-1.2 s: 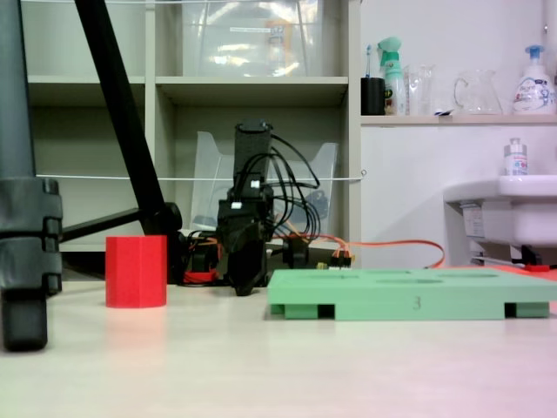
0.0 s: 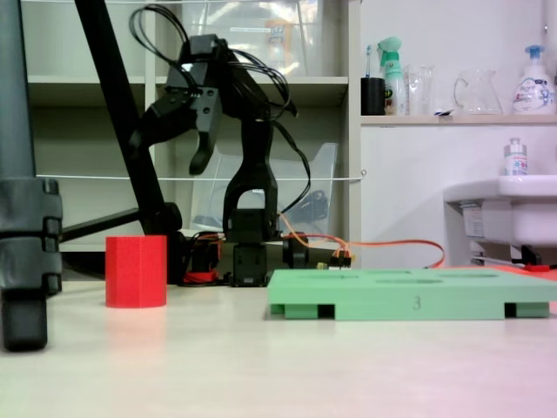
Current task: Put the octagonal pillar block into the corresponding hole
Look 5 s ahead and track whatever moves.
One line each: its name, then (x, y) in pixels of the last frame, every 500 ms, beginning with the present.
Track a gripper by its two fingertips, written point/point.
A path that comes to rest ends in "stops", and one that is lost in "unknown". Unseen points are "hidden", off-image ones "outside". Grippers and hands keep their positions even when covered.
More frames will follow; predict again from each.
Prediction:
red octagonal pillar block: (136, 271) (137, 271) (138, 271) (138, 271) (135, 271) (129, 272) (132, 260) (135, 248) (192, 232) (285, 216) (367, 226)
black robot gripper: (133, 155)/(195, 172) (111, 191)/(175, 208) (101, 216)/(168, 233) (113, 215)/(178, 230) (109, 222)/(175, 236) (96, 236)/(164, 248) (99, 229)/(168, 243) (103, 223)/(173, 237) (161, 210)/(232, 221) (255, 195)/(326, 200) (331, 211)/(405, 207)

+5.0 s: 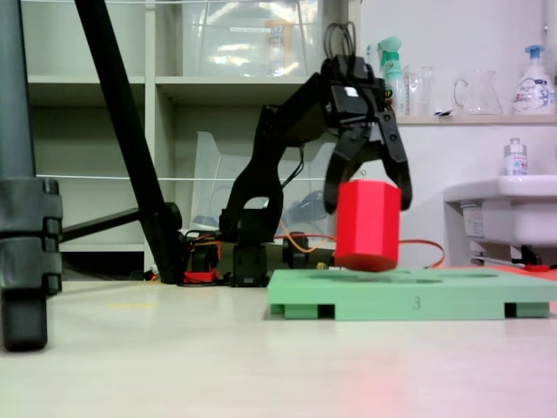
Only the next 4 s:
red octagonal pillar block: (367, 226) (396, 236) (409, 246) (409, 252) (408, 266) (407, 273) stops
black robot gripper: (331, 211)/(405, 207) (356, 223)/(431, 220) (367, 233)/(444, 230) (369, 240)/(445, 236) (364, 241)/(445, 236) (328, 153)/(370, 153) (263, 157)/(273, 159) (235, 234)/(242, 234) (237, 293)/(243, 293)

